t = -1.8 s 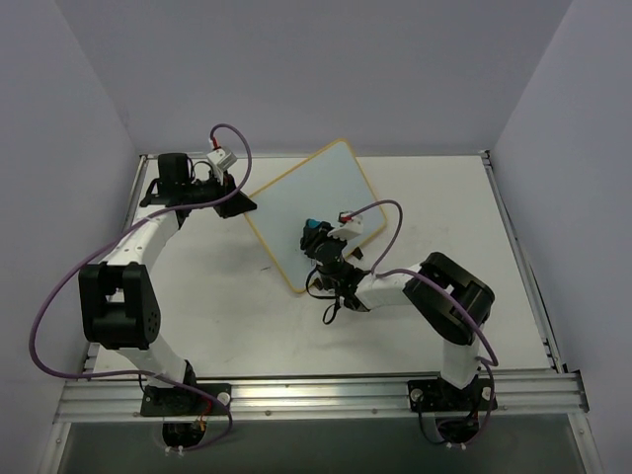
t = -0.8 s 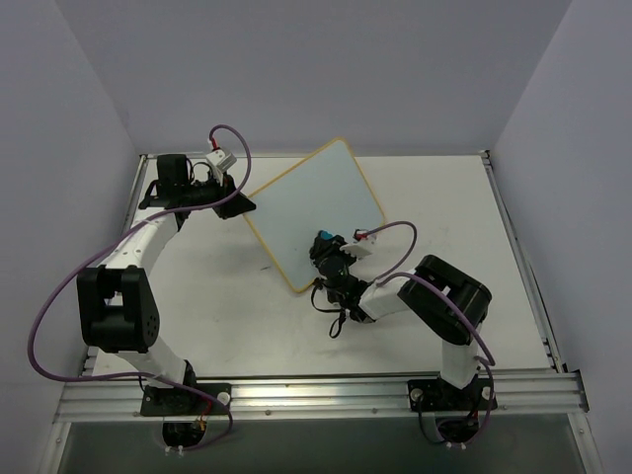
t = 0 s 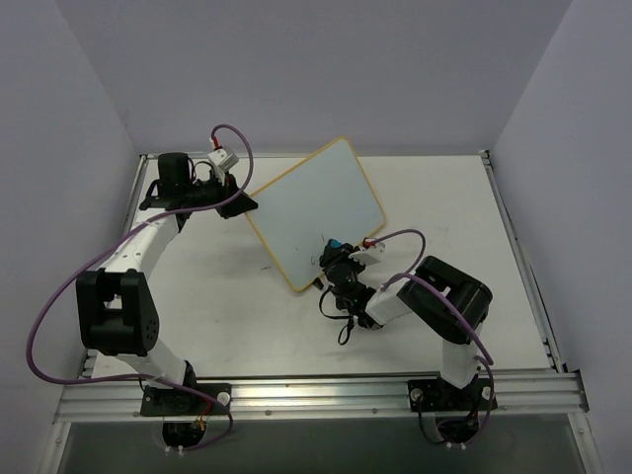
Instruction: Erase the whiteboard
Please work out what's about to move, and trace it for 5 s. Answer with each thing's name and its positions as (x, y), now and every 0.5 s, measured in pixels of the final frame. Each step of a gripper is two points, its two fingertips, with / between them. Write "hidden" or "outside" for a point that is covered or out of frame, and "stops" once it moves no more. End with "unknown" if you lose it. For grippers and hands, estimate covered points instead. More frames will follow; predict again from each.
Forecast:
blue eraser: (334, 247) (317, 222) (330, 231) (304, 246) (310, 253) (337, 252) (307, 236) (338, 251) (345, 233) (358, 222) (377, 219)
robot's right gripper: (328, 249)/(333, 251) (307, 219)/(313, 220) (332, 242)/(337, 244) (288, 248)/(294, 248) (294, 260)/(300, 260) (337, 254)/(343, 256) (284, 233)/(290, 234) (331, 253)/(336, 255) (341, 239)/(346, 240) (339, 232)/(345, 233) (385, 221)/(390, 223)

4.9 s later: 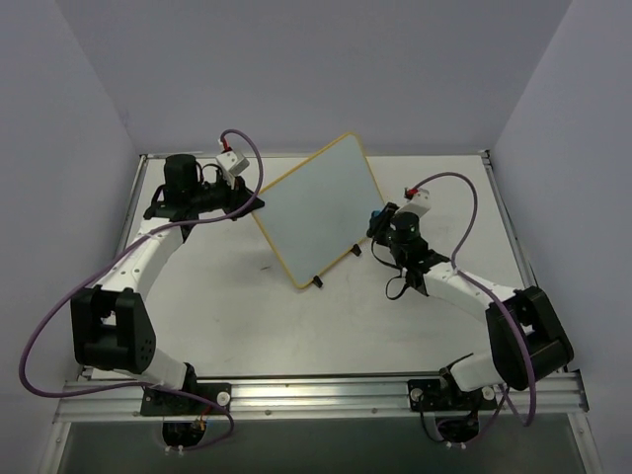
blue eraser: (377, 219) hidden (446, 266) stops
robot's left gripper: (261, 200)/(264, 203) (259, 200)/(262, 203) (256, 201)/(259, 205) (252, 202)/(256, 206) (249, 203)/(253, 206) (245, 198)/(249, 203) (228, 199)/(228, 199) (226, 190)/(229, 193) (155, 171)/(194, 174) (118, 231)/(161, 219) (129, 272)/(170, 261)
robot's right gripper: (373, 219)/(379, 221) (432, 238)/(438, 240) (443, 253)/(449, 256) (435, 253)/(461, 266) (435, 229)/(466, 245) (427, 225)/(460, 239) (426, 226)/(459, 239) (425, 226)/(459, 239) (423, 221)/(458, 232) (448, 215)/(489, 226) (465, 235)/(508, 248)

